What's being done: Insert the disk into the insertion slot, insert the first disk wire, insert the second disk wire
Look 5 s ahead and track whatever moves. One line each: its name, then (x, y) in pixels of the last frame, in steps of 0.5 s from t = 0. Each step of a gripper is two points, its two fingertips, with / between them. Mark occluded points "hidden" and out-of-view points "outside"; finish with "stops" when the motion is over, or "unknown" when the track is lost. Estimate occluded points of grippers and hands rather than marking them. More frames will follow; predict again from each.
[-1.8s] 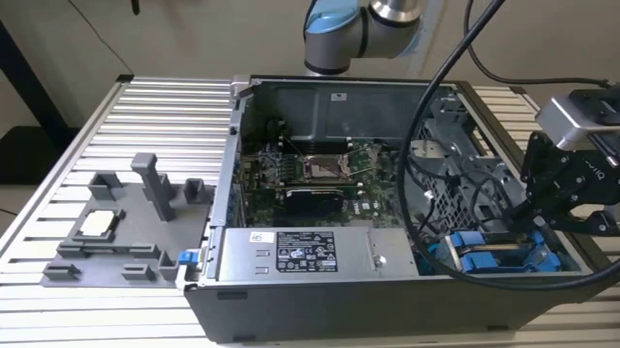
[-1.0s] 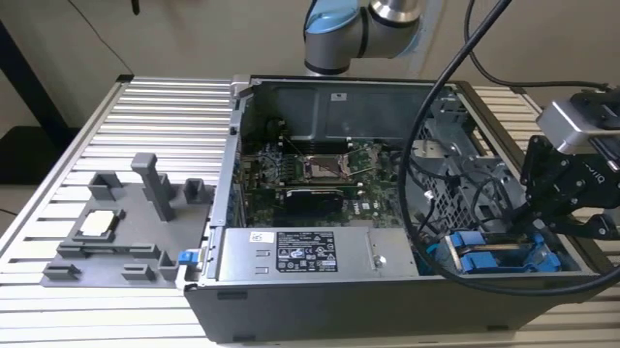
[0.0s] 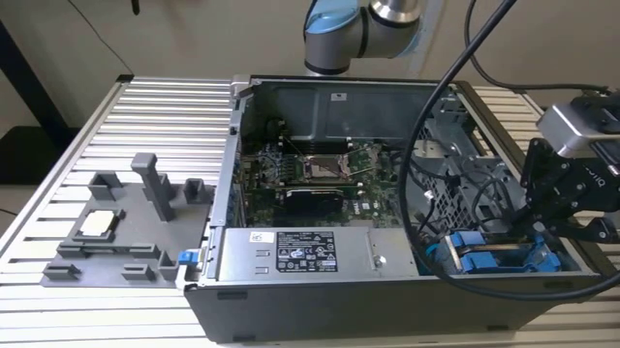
gripper: (518, 222)/(522, 228) (518, 223)/(522, 229) (516, 224)/(520, 231) (515, 226)/(518, 233) (514, 226)/(518, 233) (515, 221)/(522, 233) (521, 215)/(528, 227) (528, 207)/(536, 219) (535, 200)/(543, 213) (541, 194)/(550, 206) (543, 192)/(552, 205)

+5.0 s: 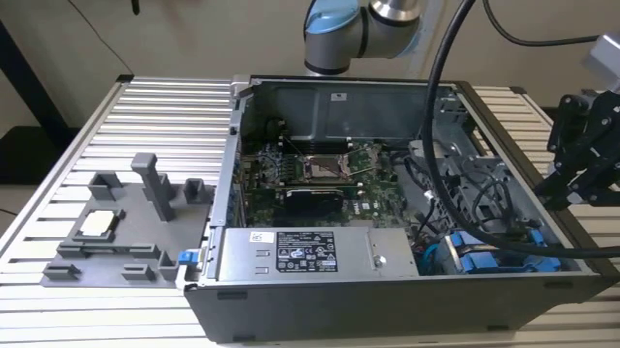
gripper: (543, 192)/(552, 205) (542, 191)/(551, 203) (537, 184)/(545, 196) (531, 177)/(539, 188) (519, 174)/(527, 185) (504, 173)/(511, 184) (490, 172)/(497, 183) (480, 170)/(486, 181) (474, 167)/(480, 178) (470, 169)/(476, 180) (465, 168)/(471, 178)

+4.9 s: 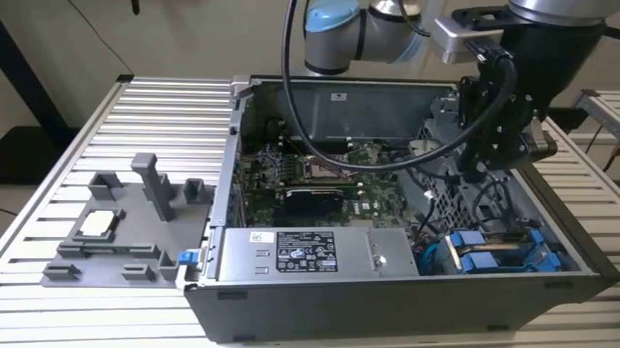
gripper: (466, 168)/(472, 178) (460, 168)/(467, 177) (454, 167)/(461, 176) (453, 170)/(459, 179) (453, 170)/(460, 179) (450, 170)/(457, 178) (449, 170)/(455, 179) (447, 172)/(453, 180) (445, 174)/(451, 182) stops

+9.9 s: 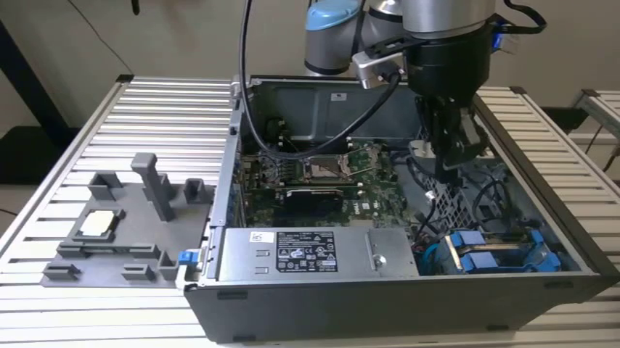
black disk power cable with white label: (429, 185) (429, 185) (428, 185) (428, 185) (430, 185) (431, 186) (433, 186) (438, 189) (444, 191) (450, 194) (455, 196)
gripper: (447, 178)/(448, 178) (445, 175)/(450, 182) (445, 174)/(451, 181) (447, 175)/(452, 181) (448, 175)/(454, 182) (450, 177)/(452, 180) (453, 181)/(456, 184) (461, 187)/(463, 190) (469, 193)/(472, 196) (478, 200)/(481, 203) (487, 207)/(490, 210)

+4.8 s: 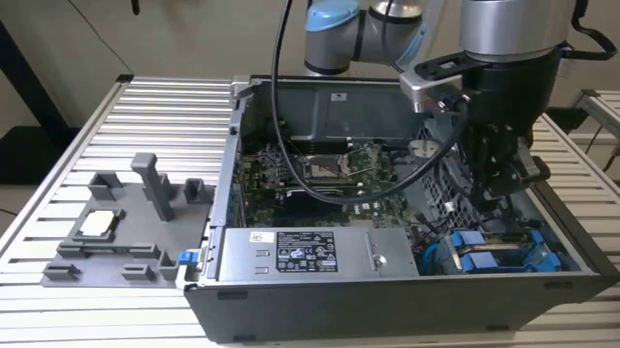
black disk power cable with white label: (453, 195) (458, 197) (462, 198) (466, 200) (470, 201) (466, 198) stops
gripper: (483, 204)/(486, 207) (492, 211)/(495, 214) (502, 218)/(505, 221) (512, 225)/(515, 228) (510, 223)/(514, 227) (503, 212)/(506, 216) (496, 202)/(498, 206) (495, 203)/(497, 207) (496, 206)/(498, 210) (497, 209)/(500, 213) (499, 212)/(502, 216)

